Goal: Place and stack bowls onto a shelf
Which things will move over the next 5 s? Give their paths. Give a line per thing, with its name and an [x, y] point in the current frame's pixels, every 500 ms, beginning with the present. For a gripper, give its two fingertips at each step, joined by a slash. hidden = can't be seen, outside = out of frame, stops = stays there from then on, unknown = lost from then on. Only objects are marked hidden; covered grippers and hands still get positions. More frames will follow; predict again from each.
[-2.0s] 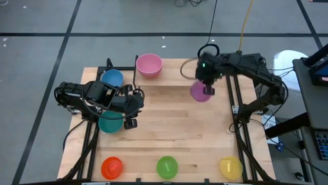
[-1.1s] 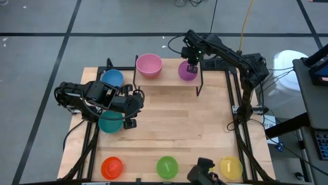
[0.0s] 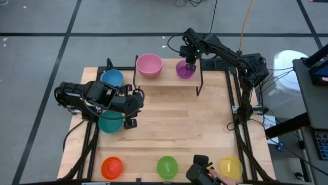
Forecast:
light green bowl: [167, 168] [167, 168] [167, 168] [167, 168] [167, 168] [167, 168] [167, 168] [167, 167] [170, 162] [176, 144] [181, 116]
robot's left gripper: [140, 106]/[141, 111] [140, 109]/[141, 114] [154, 127]/[155, 132] [162, 153]/[163, 158] [163, 153]/[165, 158] [165, 154]/[167, 159] [165, 154]/[167, 159] [165, 153]/[167, 157] [168, 153]/[168, 153] [173, 140]/[173, 140] [176, 105]/[176, 105]
robot's right gripper: [186, 61]/[186, 58] [189, 64]/[189, 60] [204, 69]/[204, 65] [211, 77]/[210, 72] [211, 78]/[211, 74] [212, 78]/[211, 74] [213, 79]/[212, 75] [213, 79]/[212, 75] [213, 79]/[212, 75] [216, 78]/[216, 74] [221, 77]/[220, 73]

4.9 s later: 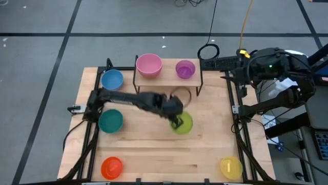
light green bowl: [181, 123] [179, 91] [176, 59] [181, 60] [182, 61] [181, 61] [182, 60] [186, 61] [187, 62] [188, 64] [188, 67]
robot's left gripper: [176, 113]/[176, 113] [171, 73]/[171, 73] [171, 53]/[171, 53] [177, 52]/[178, 52] [177, 56]/[177, 56] [176, 55]/[176, 55] [177, 51]/[177, 52] [180, 53]/[181, 53] [183, 55]/[183, 55] stops
robot's right gripper: [220, 77]/[220, 73] [219, 77]/[219, 72] [220, 69]/[221, 65] [220, 69]/[221, 65] [219, 70]/[220, 66] [201, 64]/[203, 60] [192, 59]/[195, 56] [193, 58]/[196, 55] [194, 57]/[197, 54] [196, 55]/[196, 55] [194, 57]/[194, 57]

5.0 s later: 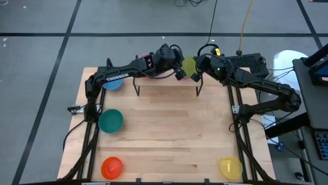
robot's left gripper: [182, 55]/[184, 57] [175, 49]/[177, 51] [170, 45]/[172, 47] [168, 44]/[170, 46] [168, 44]/[170, 46] [167, 46]/[169, 48] [166, 49]/[167, 51] [158, 81]/[158, 83] [150, 106]/[151, 108] [143, 118]/[145, 119] [143, 121]/[143, 121]
robot's right gripper: [194, 57]/[194, 57] [192, 57]/[192, 57] [189, 58]/[189, 58] [188, 57]/[188, 57] [188, 61]/[188, 61] [188, 62]/[189, 60] [195, 54]/[197, 49] [215, 57]/[218, 52] [223, 60]/[226, 55] stops

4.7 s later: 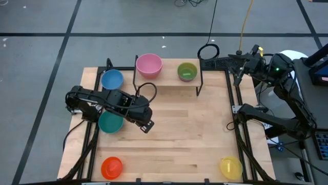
teal bowl: [111, 121] [111, 121] [111, 121] [111, 121] [110, 121] [109, 120] [111, 110] [116, 89] [121, 67] [128, 53] [139, 52]
robot's left gripper: [143, 118]/[145, 120] [143, 120]/[144, 121] [135, 120]/[140, 124] [121, 124]/[125, 127] [119, 126]/[123, 129] [116, 126]/[120, 129] [118, 127]/[118, 127] [129, 117]/[129, 117] [136, 81]/[136, 81] [131, 63]/[131, 63] [142, 64]/[142, 64]

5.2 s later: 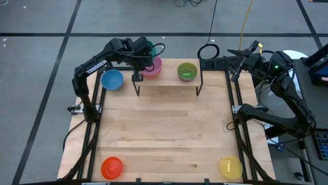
teal bowl: [143, 52] [144, 54] [145, 56] [146, 58] [146, 55] [146, 55] [146, 56] stops

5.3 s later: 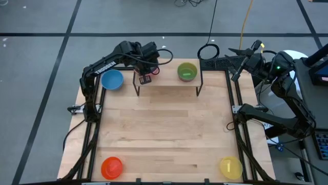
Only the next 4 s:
teal bowl: [146, 58] [146, 57] [146, 60] [146, 63] stops
robot's left gripper: [146, 68]/[147, 71] [146, 68]/[147, 71] [147, 70]/[148, 72] [148, 72]/[149, 75] [148, 71]/[148, 74] [145, 71]/[146, 74] [141, 70]/[142, 73] [120, 82]/[122, 84] [112, 88]/[115, 88]
robot's right gripper: [224, 54]/[228, 49] [225, 54]/[228, 48] [225, 53]/[229, 48] [226, 52]/[229, 47] [226, 53]/[229, 47] [225, 53]/[229, 48] [225, 61]/[227, 55] [232, 65]/[235, 59] [233, 63]/[236, 58]

